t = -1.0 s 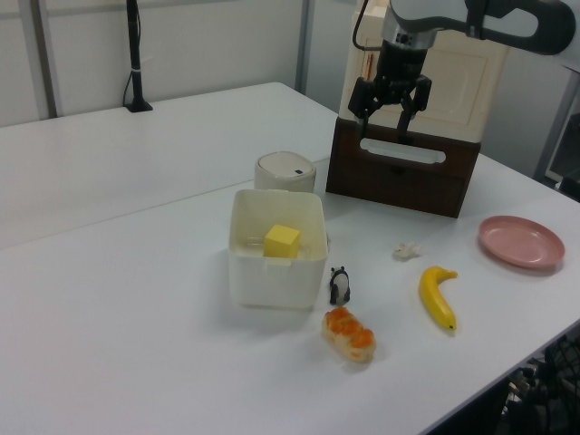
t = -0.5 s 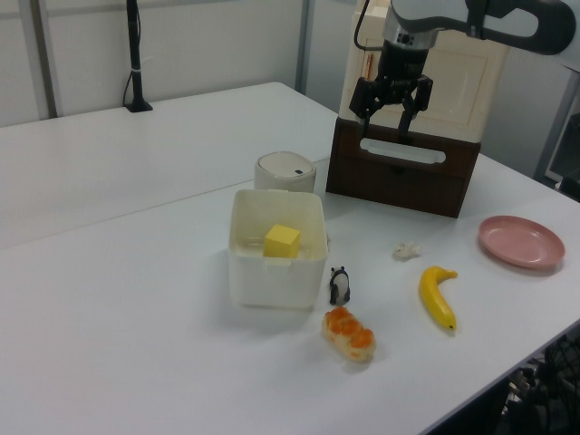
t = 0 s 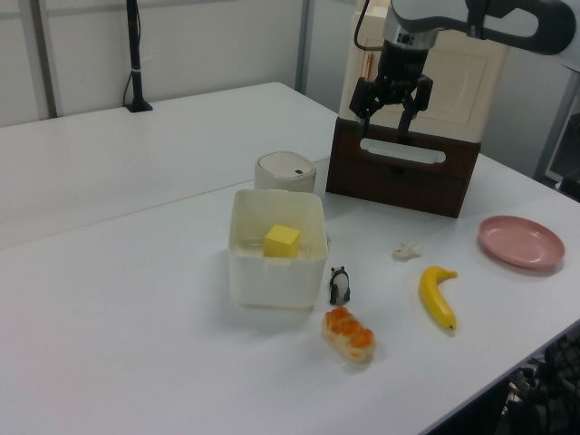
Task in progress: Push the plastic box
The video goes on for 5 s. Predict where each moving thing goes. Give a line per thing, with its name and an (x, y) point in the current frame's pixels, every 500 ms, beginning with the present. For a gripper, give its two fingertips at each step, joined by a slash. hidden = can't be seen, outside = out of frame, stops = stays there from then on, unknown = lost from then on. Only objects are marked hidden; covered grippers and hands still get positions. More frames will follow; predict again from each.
translucent white plastic box: (277, 248) (277, 248) (277, 248) (277, 248) (277, 248) (277, 248) (277, 248) (277, 248) (277, 248) (274, 248) (249, 247)
yellow cube: (282, 243) (282, 243) (282, 243) (282, 243) (282, 243) (282, 243) (282, 243) (282, 243) (281, 243) (277, 243) (251, 241)
gripper: (402, 132)/(363, 135) (402, 132)/(363, 135) (401, 130)/(365, 136) (394, 143)/(380, 160) (384, 171)/(383, 193) (372, 192)/(373, 216) (359, 214)/(363, 238) (349, 221)/(353, 246) (344, 220)/(348, 245) (325, 221)/(328, 247) (297, 210)/(302, 238)

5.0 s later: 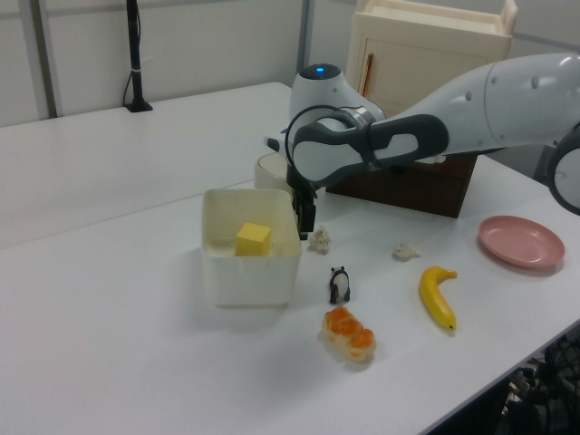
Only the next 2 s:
translucent white plastic box: (250, 247) (216, 247) stops
yellow cube: (253, 241) (222, 242) stops
gripper: (298, 210)/(303, 238) (268, 224)/(273, 254) (273, 197)/(276, 227) (339, 140)/(326, 167) (397, 133)/(360, 140)

